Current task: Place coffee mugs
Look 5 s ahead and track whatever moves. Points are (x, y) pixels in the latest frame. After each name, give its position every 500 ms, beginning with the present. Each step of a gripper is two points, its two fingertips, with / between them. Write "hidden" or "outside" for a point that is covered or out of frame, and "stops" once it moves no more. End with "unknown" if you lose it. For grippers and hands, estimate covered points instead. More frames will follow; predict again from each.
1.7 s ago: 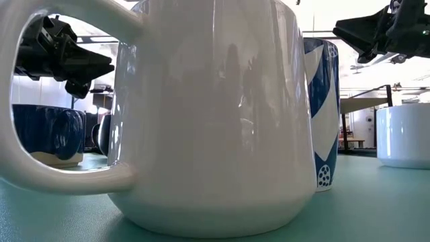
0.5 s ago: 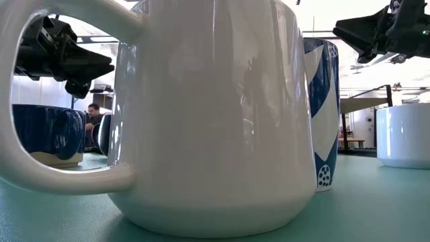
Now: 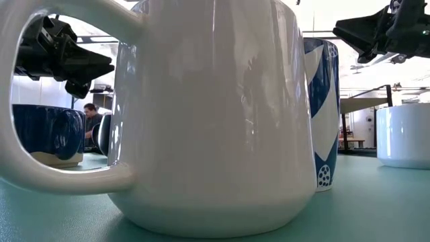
robot's left gripper: (118, 64)/(116, 59) (118, 64)/(116, 59) (118, 63)/(116, 58) (120, 58)/(120, 53) (123, 46)/(123, 40) (142, 47)/(143, 43) (169, 65)/(171, 62) (191, 61)/(189, 57) (215, 65)/(213, 63) (228, 82)/(226, 80) (227, 91)/(223, 90)

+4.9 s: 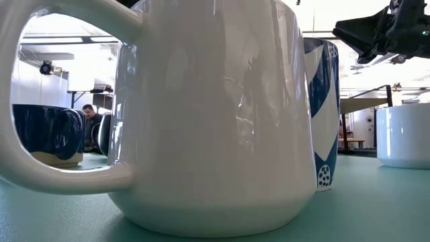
robot's left gripper: (227, 91)/(223, 90) (227, 94)/(223, 94) (242, 105)/(241, 106) (256, 101)/(255, 101) (262, 74)/(261, 74) (250, 46)/(249, 46) (242, 50)/(241, 50) (236, 58)/(234, 59) (235, 59)/(234, 59) (241, 64)/(239, 66) (242, 62)/(240, 64)

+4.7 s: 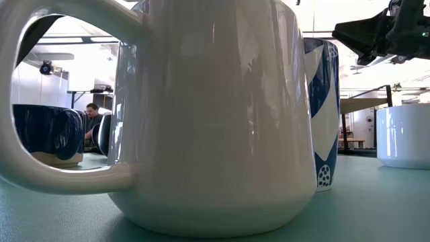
robot's left gripper: (242, 63)/(240, 65) (241, 62)/(240, 64) (241, 62)/(239, 64) (237, 65)/(236, 66) (233, 67)/(233, 68) (231, 68)/(230, 69) (232, 61)/(232, 63) (221, 56)/(220, 56) (186, 60)/(186, 57) (149, 85)/(151, 83) (120, 99)/(119, 101)

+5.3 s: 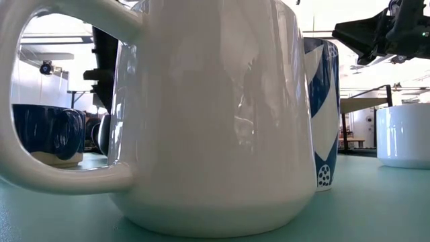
dark glossy mug: (117, 136) (117, 136) (118, 135) (120, 131) (121, 128) (123, 126) (126, 131) (129, 135) stops
robot's left gripper: (119, 108)/(116, 110) (123, 118)/(121, 118) (122, 127)/(122, 127) (127, 125)/(127, 125) (139, 112)/(139, 112) (152, 114)/(153, 113) (156, 119)/(158, 118) (155, 107)/(158, 106) (142, 91)/(145, 90) (112, 103)/(114, 102) (112, 112)/(116, 113)

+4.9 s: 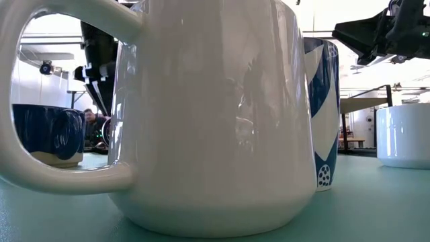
robot's left gripper: (111, 111)/(115, 111) (120, 119)/(124, 119) (136, 116)/(138, 115) (164, 110)/(165, 109) (190, 107)/(192, 106) (211, 87)/(213, 85) (221, 60)/(223, 59) (231, 53)/(233, 51) (231, 55)/(233, 54) (232, 59)/(234, 58) (228, 61)/(231, 60)

